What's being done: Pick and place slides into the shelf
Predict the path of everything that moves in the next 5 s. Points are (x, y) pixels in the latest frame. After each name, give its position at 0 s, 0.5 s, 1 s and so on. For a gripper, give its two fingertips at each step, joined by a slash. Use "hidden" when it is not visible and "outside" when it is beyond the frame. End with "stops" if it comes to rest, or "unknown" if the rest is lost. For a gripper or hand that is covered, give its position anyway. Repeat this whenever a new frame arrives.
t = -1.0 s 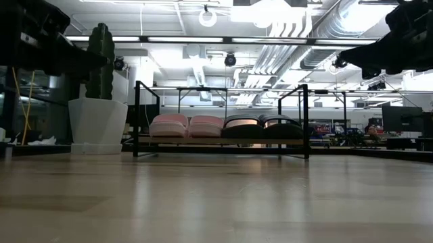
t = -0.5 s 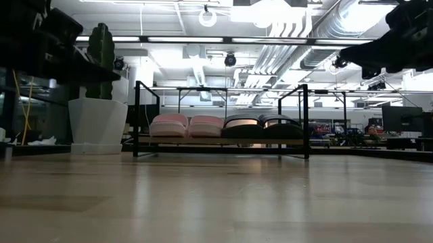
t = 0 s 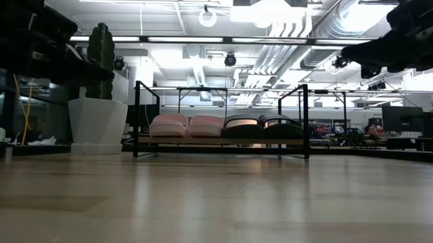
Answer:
robot's left gripper: (115, 74)/(115, 74) (96, 40)/(96, 40) stops

